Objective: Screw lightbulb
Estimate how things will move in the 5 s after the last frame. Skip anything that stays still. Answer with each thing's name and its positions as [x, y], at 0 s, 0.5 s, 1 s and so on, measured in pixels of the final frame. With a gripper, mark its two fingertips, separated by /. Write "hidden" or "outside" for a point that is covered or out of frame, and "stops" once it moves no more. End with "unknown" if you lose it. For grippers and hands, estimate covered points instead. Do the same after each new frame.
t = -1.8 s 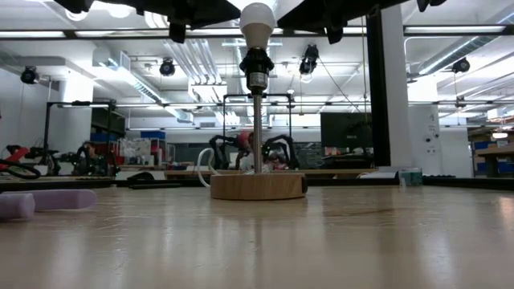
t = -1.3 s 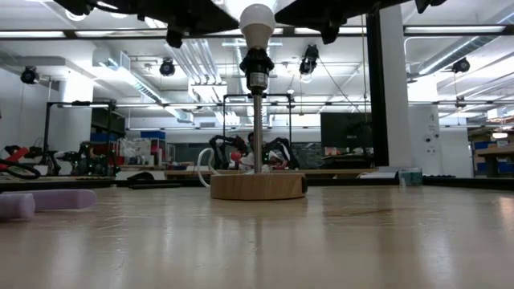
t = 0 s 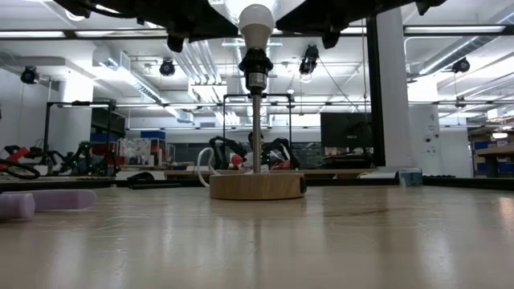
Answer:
robot's left gripper: [237, 32]/[237, 32] [240, 25]/[240, 25] [238, 30]/[238, 30] [237, 19]/[237, 19] [237, 28]/[237, 28] [233, 30]/[233, 30] [236, 25]/[236, 25] [234, 36]/[234, 36] [235, 14]/[235, 14] [234, 28]/[234, 28] [233, 28]/[233, 28]
robot's right gripper: [277, 26]/[277, 26] [278, 29]/[278, 29] [276, 23]/[276, 23] [278, 29]/[278, 29] [272, 28]/[272, 28] [274, 31]/[274, 31] [273, 30]/[273, 30] [271, 24]/[271, 24] [277, 41]/[277, 41] [272, 27]/[272, 27] [277, 40]/[277, 40]

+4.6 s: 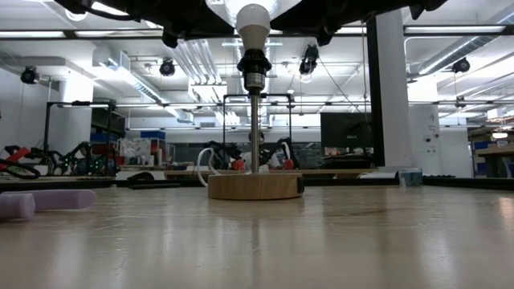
robot's left gripper: [233, 32]/[233, 32] [234, 25]/[234, 25] [233, 27]/[233, 27] [232, 27]/[232, 27] [233, 30]/[233, 30] [227, 32]/[227, 32] [231, 25]/[231, 25] [232, 34]/[232, 34] [237, 14]/[237, 14] [236, 22]/[236, 22] [234, 30]/[234, 30]
robot's right gripper: [272, 25]/[272, 25] [276, 35]/[276, 35] [272, 25]/[272, 25] [278, 42]/[278, 42] [272, 24]/[272, 24] [278, 36]/[278, 36] [275, 27]/[275, 27] [273, 20]/[273, 20] [279, 37]/[279, 37] [271, 29]/[271, 29] [274, 37]/[274, 37]

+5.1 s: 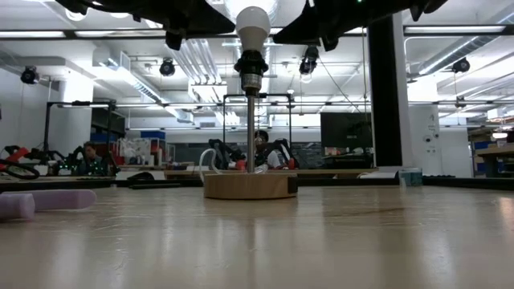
robot's left gripper: [234, 28]/[234, 28] [234, 28]/[234, 28] [226, 23]/[226, 23] [237, 33]/[237, 33] [233, 38]/[233, 38] [234, 19]/[234, 19] [233, 26]/[233, 26] [228, 35]/[228, 35] [233, 32]/[233, 32] [232, 38]/[232, 38] [229, 24]/[229, 24]
robot's right gripper: [275, 40]/[275, 40] [270, 28]/[270, 28] [273, 36]/[273, 36] [270, 25]/[270, 25] [269, 19]/[269, 19] [271, 29]/[271, 29] [268, 24]/[268, 24] [272, 34]/[272, 34] [269, 26]/[269, 26] [268, 18]/[268, 18] [274, 37]/[274, 37]

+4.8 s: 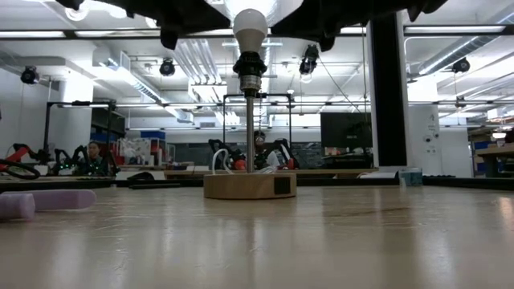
robot's left gripper: [230, 25]/[230, 25] [232, 35]/[232, 35] [232, 38]/[232, 38] [231, 42]/[231, 42] [223, 55]/[223, 55] [217, 51]/[217, 51] [225, 34]/[225, 34] [233, 34]/[233, 34] [232, 32]/[232, 32] [231, 26]/[231, 26] [216, 39]/[216, 39]
robot's right gripper: [273, 31]/[273, 31] [269, 40]/[269, 40] [266, 29]/[266, 29] [270, 41]/[270, 41] [275, 52]/[275, 52] [272, 42]/[272, 42] [261, 10]/[261, 10] [260, 19]/[260, 19] [261, 22]/[261, 22] [265, 31]/[265, 31] [276, 40]/[276, 40]

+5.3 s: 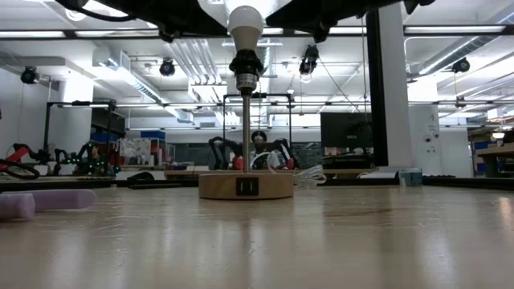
robot's right gripper: [268, 22]/[268, 22] [268, 29]/[268, 29] [270, 27]/[270, 27] [267, 18]/[267, 18] [273, 32]/[273, 32] [263, 19]/[263, 19] [270, 40]/[270, 40] [267, 22]/[267, 22] [266, 21]/[266, 21] [270, 33]/[270, 33] [269, 19]/[269, 19]

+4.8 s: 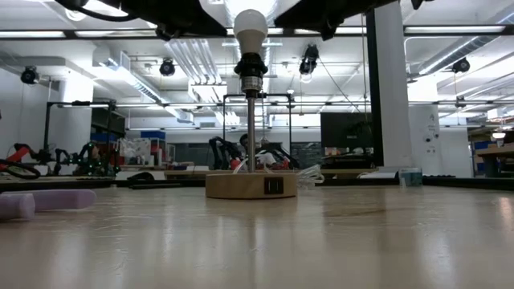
robot's left gripper: [226, 34]/[226, 34] [233, 28]/[233, 28] [230, 25]/[230, 25] [234, 32]/[234, 32] [235, 26]/[235, 26] [229, 31]/[229, 31] [234, 23]/[234, 23] [233, 29]/[233, 29] [233, 21]/[233, 21] [236, 23]/[236, 23] [228, 20]/[228, 20]
robot's right gripper: [276, 23]/[276, 23] [266, 29]/[266, 29] [275, 40]/[275, 40] [268, 26]/[268, 26] [273, 44]/[273, 44] [271, 27]/[271, 27] [272, 37]/[272, 37] [268, 25]/[268, 25] [272, 34]/[272, 34] [267, 25]/[267, 25] [270, 28]/[270, 28]

